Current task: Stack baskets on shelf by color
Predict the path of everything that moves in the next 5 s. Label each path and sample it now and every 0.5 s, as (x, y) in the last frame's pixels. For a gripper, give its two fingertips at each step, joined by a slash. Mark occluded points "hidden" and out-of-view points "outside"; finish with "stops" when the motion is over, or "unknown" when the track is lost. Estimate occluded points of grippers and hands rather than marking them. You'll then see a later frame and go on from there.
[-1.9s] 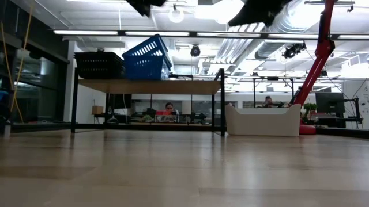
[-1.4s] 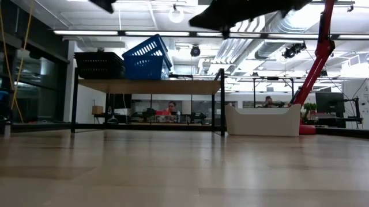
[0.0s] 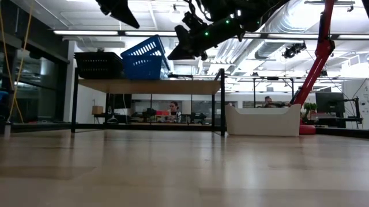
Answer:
blue perforated basket: (146, 57) (144, 65) stops
blue perforated basket: hidden hidden hidden hidden hidden hidden hidden hidden hidden (30, 33) (113, 2)
robot's left gripper: (139, 28)/(139, 28) (138, 27)/(138, 27) (137, 27)/(137, 27) (145, 7)/(145, 7) (120, 18)/(120, 18) (67, 22)/(53, 14) outside outside outside (43, 63)/(43, 63) outside
robot's right gripper: (168, 57)/(168, 57) (166, 57)/(166, 57) (179, 43)/(179, 43) (206, 32)/(206, 32) (244, 51)/(244, 51) (243, 46)/(243, 46) (242, 45)/(242, 45) (242, 45)/(242, 45) (242, 46)/(242, 46) (242, 45)/(242, 45) (238, 43)/(238, 43)

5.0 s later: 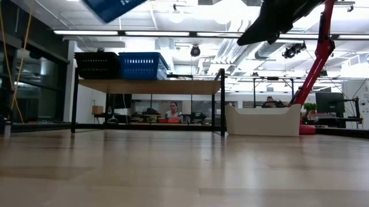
blue perforated basket: (113, 2) (137, 16) (147, 37) (148, 41) (146, 42) (144, 41) (143, 40) (142, 39) (143, 47) (144, 62) (144, 62)
robot's left gripper: outside (145, 7)/(145, 7) (156, 34)/(156, 34) (157, 36)/(157, 36) (155, 36)/(155, 36) (152, 37)/(152, 37) stops

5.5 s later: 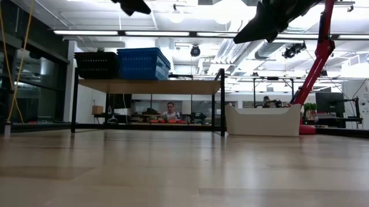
white plastic basket: (263, 121) (263, 121) (263, 121) (263, 121) (263, 121) (263, 121) (263, 121) (263, 121) (263, 121) (264, 121) (285, 114)
robot's left gripper: (150, 13)/(150, 13) (145, 52)/(145, 52) (146, 66)/(146, 66) (140, 60)/(140, 60) (144, 65)/(144, 65) (162, 36)/(162, 36) outside outside outside stops
robot's right gripper: (235, 41)/(235, 41) (234, 40)/(234, 40) (234, 40)/(234, 40) (234, 40)/(234, 40) (234, 40)/(234, 40) (236, 36)/(236, 36) (270, 67)/(272, 67) (284, 90)/(300, 88) (288, 112)/(304, 107) (294, 115)/(298, 114) (310, 100)/(311, 100)

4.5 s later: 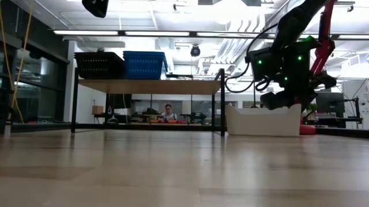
white plastic basket: (264, 121) (285, 114) (279, 69) (249, 16) (208, 26) (193, 53) (190, 64) stops
robot's right gripper: (294, 115)/(298, 114) (310, 100)/(311, 100) (294, 68)/(294, 68) outside (196, 11)/(196, 11) (189, 45)/(189, 45) (189, 57)/(189, 57) (190, 58)/(190, 58) (188, 57)/(189, 57) (213, 49)/(213, 50) (222, 75)/(222, 75)

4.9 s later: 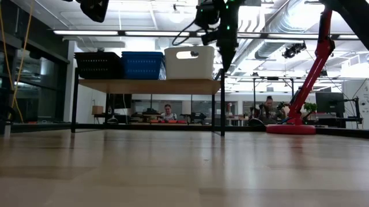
robot's right gripper: (225, 73)/(225, 73) (211, 73)/(211, 73) (229, 53)/(229, 53) (295, 37)/(295, 37) outside outside outside outside outside outside outside

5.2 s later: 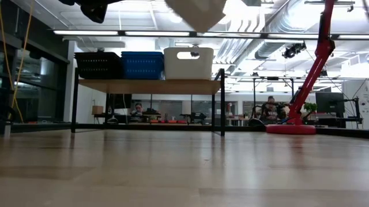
white plastic basket: (197, 5) (198, 29) (194, 26) (191, 29) (190, 42) (189, 55) (189, 60) (189, 60) (189, 60) (192, 60) (196, 59)
robot's right gripper: outside (205, 16)/(205, 16) (201, 15)/(201, 15) (199, 14)/(199, 14) (200, 15)/(201, 14) (211, 27)/(212, 28) (221, 45)/(223, 46) (206, 41)/(209, 43) (206, 50)/(210, 51) (206, 50)/(211, 51) (209, 53)/(210, 53)

